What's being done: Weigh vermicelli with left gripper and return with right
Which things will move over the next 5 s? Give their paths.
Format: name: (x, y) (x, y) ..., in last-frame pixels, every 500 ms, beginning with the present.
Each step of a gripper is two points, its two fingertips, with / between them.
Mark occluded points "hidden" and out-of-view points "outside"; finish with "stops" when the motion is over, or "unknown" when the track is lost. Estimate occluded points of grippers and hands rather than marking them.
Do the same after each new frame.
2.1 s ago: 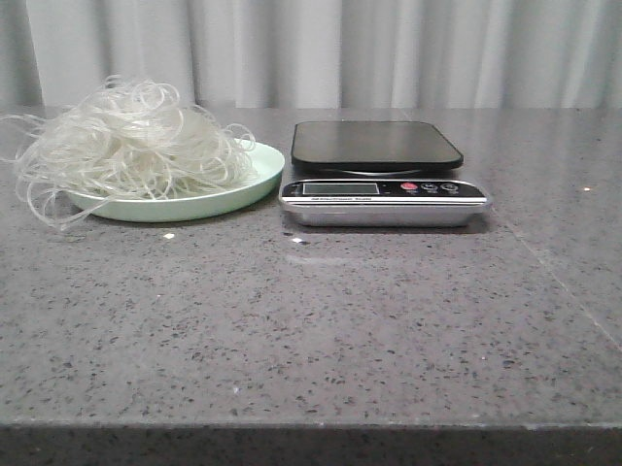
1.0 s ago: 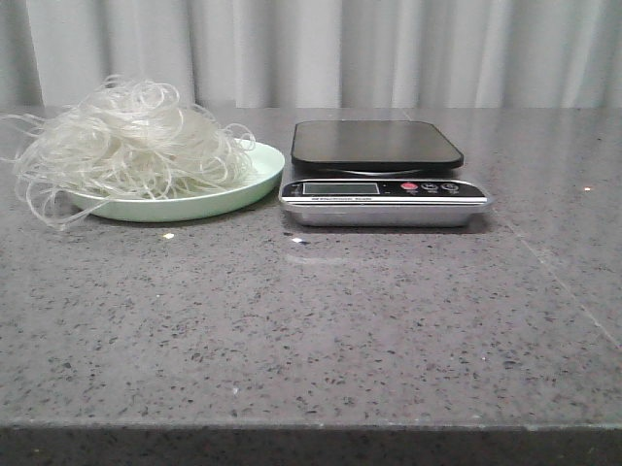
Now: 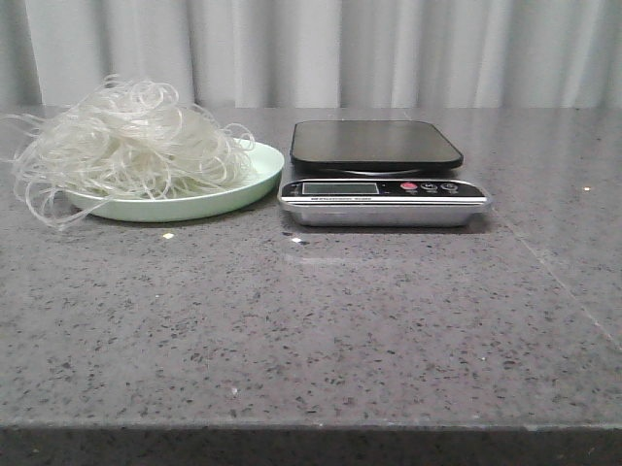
white vermicelli bundle: (134, 148) (134, 148) (135, 149) (139, 153) (183, 125) (345, 54) (346, 107) stops
left gripper: outside outside (52, 32)/(138, 33) (105, 119)/(175, 128) (136, 100)/(163, 102) outside (323, 70)/(372, 63) outside outside outside outside

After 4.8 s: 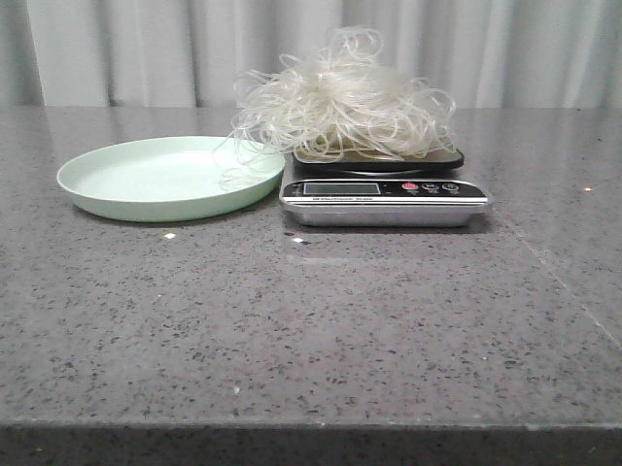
white vermicelli bundle: (345, 105) (345, 105) (345, 105) (345, 105) (345, 105) (345, 110) (341, 107) (270, 123) (200, 138) (158, 146) (158, 141)
pale green plate: (171, 179) (171, 179) (171, 179) (171, 179) (171, 179) (171, 179) (171, 179) (155, 179) (139, 180) (129, 181) (129, 181)
right gripper: outside outside outside outside outside (314, 85)/(374, 76) (331, 71)/(351, 71) (246, 87)/(265, 87) (160, 103)/(180, 103) (110, 113)/(130, 113) outside

